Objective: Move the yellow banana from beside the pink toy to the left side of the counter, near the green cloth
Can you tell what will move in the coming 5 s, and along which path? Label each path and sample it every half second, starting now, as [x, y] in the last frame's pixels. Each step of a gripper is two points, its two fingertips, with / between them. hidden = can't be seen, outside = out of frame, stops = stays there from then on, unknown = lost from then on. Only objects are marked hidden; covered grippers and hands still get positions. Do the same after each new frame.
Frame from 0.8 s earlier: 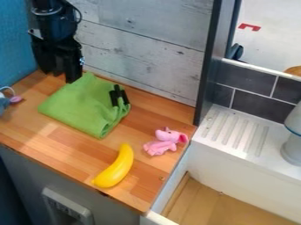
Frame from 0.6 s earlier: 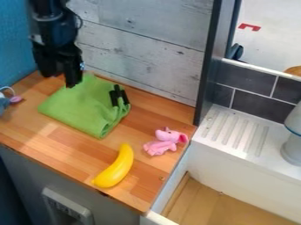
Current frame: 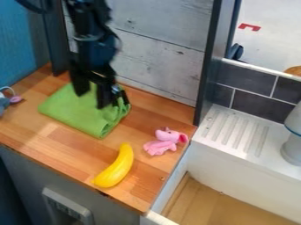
yellow banana: [117, 169] [117, 169] [117, 169] [118, 170] [113, 170] [64, 141] [34, 124] [35, 127] [35, 130] [38, 133] [36, 135]
black robot gripper: [80, 95]/[102, 108] [116, 132]/[135, 152] [111, 148]/[130, 170] [111, 159]/[129, 181] [109, 166]/[121, 185] [59, 136]/[74, 154] [29, 121]/[46, 135] [27, 129]/[47, 133] [26, 137]/[49, 131] [28, 141]/[51, 134] [21, 141]/[48, 133]

